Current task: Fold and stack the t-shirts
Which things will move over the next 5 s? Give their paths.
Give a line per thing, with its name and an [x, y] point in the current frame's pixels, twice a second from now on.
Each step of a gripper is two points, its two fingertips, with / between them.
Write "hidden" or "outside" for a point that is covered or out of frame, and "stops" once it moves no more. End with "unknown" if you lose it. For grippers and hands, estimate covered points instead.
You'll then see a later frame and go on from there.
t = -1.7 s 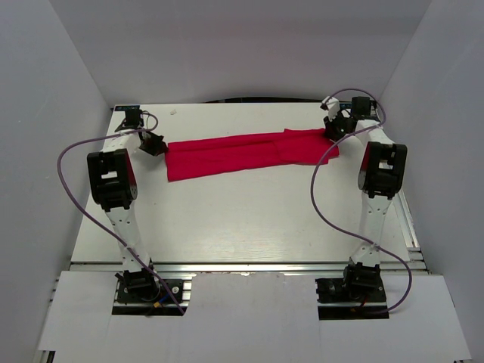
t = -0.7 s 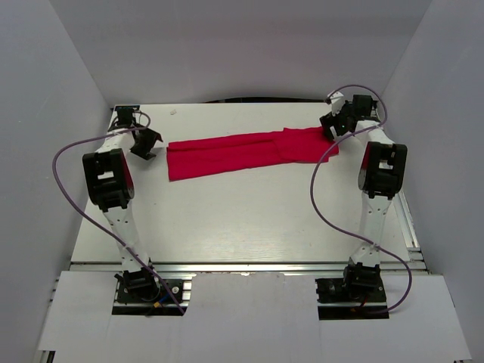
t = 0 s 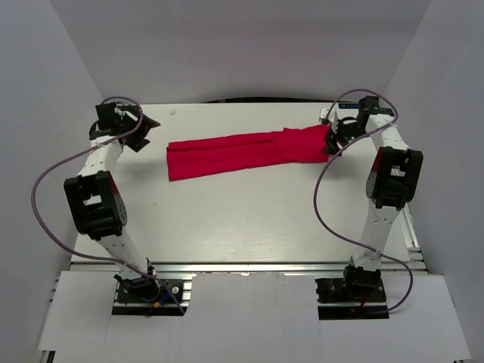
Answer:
red t-shirt: [252, 152] [252, 152] [252, 152] [252, 152] [252, 152] [252, 152] [252, 152] [252, 152] [251, 151] [251, 149] [241, 149]
robot's left gripper: [149, 140]/[159, 124] [157, 154]/[167, 139] [160, 162]/[169, 147] [162, 165]/[171, 149] [162, 166]/[171, 150] stops
robot's right gripper: [322, 152]/[324, 139] [319, 155]/[324, 146] [320, 141]/[334, 135] [320, 153]/[328, 141] [319, 150]/[325, 137] [323, 143]/[338, 138] [321, 145]/[336, 143] [319, 143]/[331, 142] [316, 144]/[318, 144] [318, 137]/[318, 137] [292, 126]/[292, 126]

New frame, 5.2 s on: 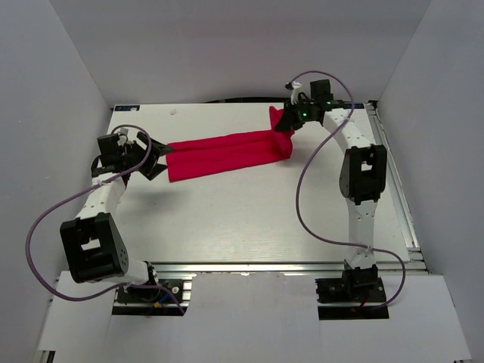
red t-shirt: [235, 150] [226, 152] [225, 153] stops
robot's left gripper: [167, 165]/[174, 149] [168, 168]/[175, 152] [169, 170]/[176, 154] [169, 170]/[176, 154] [170, 170]/[177, 154] [197, 150]/[203, 139] [234, 136]/[239, 129] [214, 129]/[221, 121] [216, 133]/[223, 126] [230, 141]/[236, 134] [222, 142]/[228, 135]
robot's right gripper: [275, 129]/[275, 129] [248, 136]/[248, 136] [247, 141]/[247, 141] [235, 147]/[241, 142] [227, 146]/[237, 138] [241, 132]/[242, 131] [238, 147]/[239, 147] [228, 167]/[228, 167] [234, 155]/[235, 155] [269, 130]/[269, 130] [272, 137]/[272, 137]

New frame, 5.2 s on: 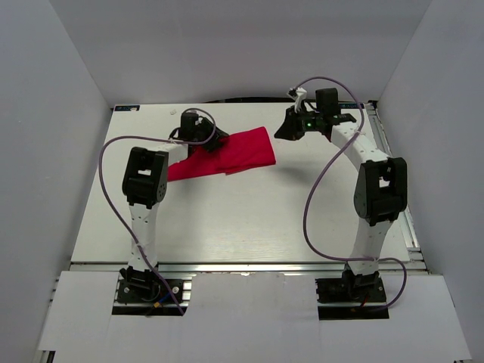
red t-shirt: [222, 154] [219, 154] [219, 154] [219, 154] [219, 154] [219, 154] [221, 153] [226, 149] [238, 145] [241, 146] [243, 148]
robot's left gripper: [221, 143]/[227, 135] [210, 129]/[220, 119] [157, 153]/[168, 140] [159, 171]/[172, 160] [162, 164]/[174, 155] [171, 161]/[179, 156] [176, 160]/[177, 160] [189, 137]/[189, 137] [224, 120]/[225, 119] [244, 137]/[244, 137] [248, 139]/[248, 139]
robot's right gripper: [275, 136]/[275, 135] [284, 135]/[285, 135] [286, 139]/[286, 139] [286, 142]/[286, 142] [285, 142]/[286, 142] [287, 141]/[287, 141] [288, 142]/[288, 142] [290, 145]/[291, 145] [293, 145]/[294, 145] [295, 147]/[295, 147] [295, 149]/[296, 149]

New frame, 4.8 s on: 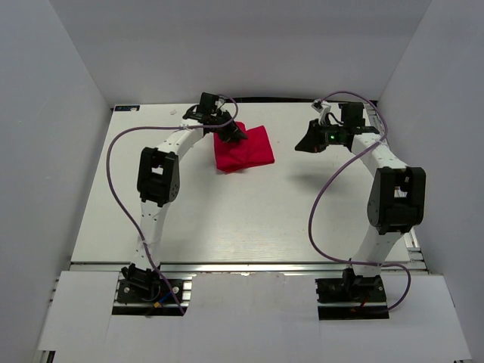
robot's left gripper: [247, 139]/[247, 138] [246, 142]/[251, 137] [251, 138]/[258, 128] [232, 126]/[239, 117] [208, 141]/[216, 134] [212, 155]/[220, 148] [216, 155]/[223, 148] [229, 158]/[236, 151] [230, 158]/[237, 152] [229, 158]/[236, 152] [230, 139]/[237, 132]
robot's right gripper: [295, 148]/[296, 148] [295, 149]/[296, 149] [295, 149]/[295, 149] [269, 143]/[269, 143] [245, 145]/[245, 145] [253, 142]/[253, 142] [257, 138]/[257, 138] [255, 122]/[255, 122] [257, 133]/[257, 133] stops

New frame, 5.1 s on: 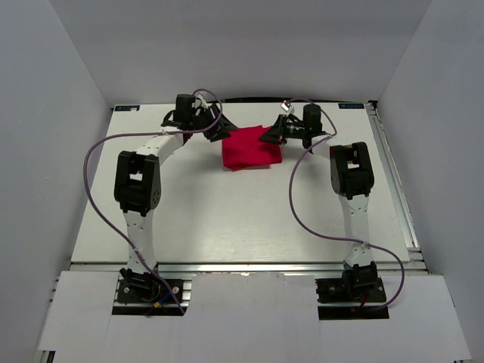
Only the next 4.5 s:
robot's left gripper: [231, 135]/[237, 129] [236, 141]/[241, 134] [236, 139]/[240, 131] [227, 124]/[235, 116] [211, 134]/[224, 130] [212, 152]/[225, 152] stops
robot's right gripper: [258, 139]/[258, 139] [258, 149]/[258, 149] [261, 154]/[261, 154] [270, 126]/[270, 126] [296, 137]/[301, 133] [303, 153]/[320, 138] [307, 158]/[324, 145] [310, 158]/[330, 147] stops

